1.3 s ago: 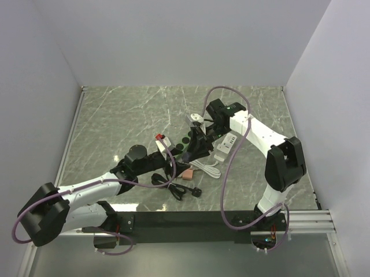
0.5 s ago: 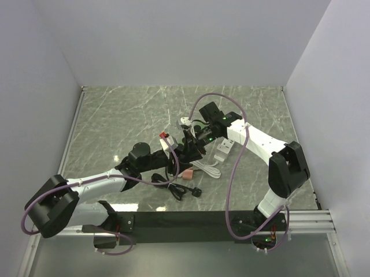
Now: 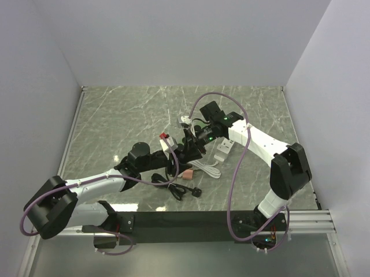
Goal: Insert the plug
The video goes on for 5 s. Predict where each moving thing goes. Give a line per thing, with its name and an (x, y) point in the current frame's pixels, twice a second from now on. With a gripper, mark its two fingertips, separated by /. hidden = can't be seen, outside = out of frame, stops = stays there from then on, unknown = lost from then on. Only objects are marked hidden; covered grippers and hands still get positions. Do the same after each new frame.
grey-blue plug adapter: hidden hidden hidden (182, 151) (180, 149) hidden hidden (188, 127) (187, 136) (183, 141) (181, 142)
robot's left gripper: (188, 156)/(192, 166) (188, 160)/(191, 169) (187, 158)/(190, 166) (186, 156)/(190, 162) (182, 148)/(187, 154) (179, 144)/(184, 150) (176, 141)/(183, 148) (174, 146)/(185, 157) (167, 149)/(179, 156) (162, 150)/(175, 155) (163, 150)/(175, 155)
robot's right gripper: (182, 161)/(181, 157) (183, 163)/(181, 158) (183, 161)/(182, 157) (181, 149)/(185, 138) (180, 140)/(188, 134) (174, 148)/(180, 144) (176, 144)/(178, 142) (186, 129)/(190, 128) (187, 138)/(191, 135) (182, 145)/(185, 142) (182, 144)/(185, 141)

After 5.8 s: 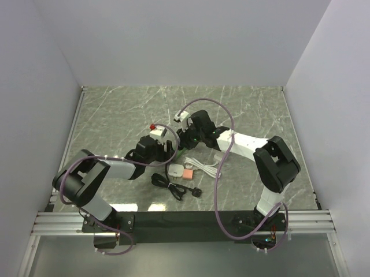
robot's left gripper: (162, 148)/(175, 152) (163, 148)/(175, 152) (163, 148)/(175, 152) (163, 148)/(175, 151) (163, 147)/(175, 151) (161, 140)/(173, 143) (165, 141)/(176, 143) (163, 144)/(174, 146) (165, 141)/(176, 144) (170, 138)/(180, 141) (172, 138)/(181, 141)

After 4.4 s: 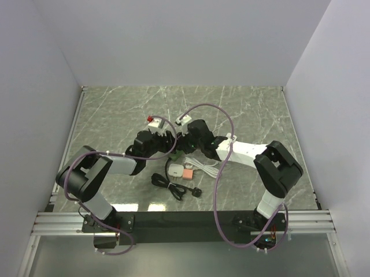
green power strip: (187, 140) (187, 140) (187, 140) (187, 140) (186, 139) (178, 139) (170, 139) (166, 139) stops
robot's left gripper: (169, 138)/(180, 141) (171, 138)/(181, 141) (172, 140)/(180, 142) (173, 141)/(180, 143) (168, 141)/(178, 143) (154, 140)/(170, 142) (140, 146)/(157, 145) (135, 152)/(154, 152) (140, 151)/(158, 151) (141, 146)/(159, 146) (141, 148)/(159, 148)
robot's right gripper: (180, 148)/(183, 145) (180, 149)/(183, 146) (179, 150)/(183, 147) (179, 151)/(183, 148) (178, 151)/(182, 148) (170, 150)/(175, 147) (155, 147)/(160, 144) (154, 156)/(165, 148) (160, 159)/(173, 148) (170, 179)/(182, 168) (164, 173)/(176, 162)

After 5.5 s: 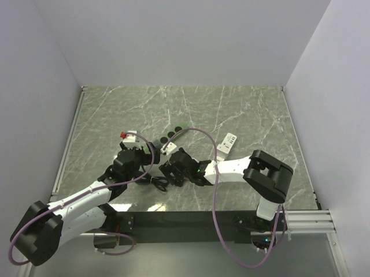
robot's left gripper: (142, 148)/(160, 148) (146, 148)/(163, 150) (160, 150)/(174, 156) (170, 155)/(180, 163) (179, 161)/(182, 165) (183, 163)/(183, 164) (177, 159)/(179, 161) (175, 161)/(176, 162) (175, 165)/(176, 167) (175, 167)/(175, 169) (172, 160)/(175, 169)
robot's right gripper: (167, 176)/(180, 164) (170, 176)/(179, 165) (171, 164)/(181, 152) (176, 168)/(185, 156) (173, 171)/(181, 158) (174, 170)/(182, 157) (177, 162)/(188, 146) (180, 164)/(187, 149) (178, 173)/(182, 158) (174, 173)/(175, 167) (174, 172)/(174, 169)

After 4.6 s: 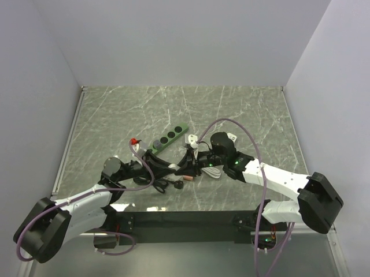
green power strip: (166, 139) (166, 139) (166, 139) (166, 139) (166, 139) (166, 139) (166, 138) (171, 137) (179, 137) stops
grey-blue plug adapter: (157, 144) (157, 144) (157, 144) hidden hidden hidden hidden (167, 145) (175, 148) stops
white plug adapter: (173, 167) (173, 166) (181, 152) (183, 143) (183, 138) (183, 132) (181, 128) (182, 124) (185, 121) (185, 120) (183, 124)
robot's left gripper: (175, 167)/(175, 170) (171, 157)/(175, 168) (152, 145)/(164, 150) (139, 148)/(154, 146) (144, 146)/(159, 144) (147, 145)/(162, 144) (151, 145)/(166, 145) (160, 148)/(175, 149) (168, 154)/(182, 156) stops
robot's right gripper: (174, 172)/(174, 169) (174, 171)/(174, 168) (183, 156)/(185, 154) (183, 140)/(185, 139) (184, 136)/(187, 135) (183, 132)/(185, 132) (181, 128)/(184, 127) (181, 125)/(184, 124) (184, 117)/(187, 117) (185, 119)/(188, 119) (182, 121)/(185, 122)

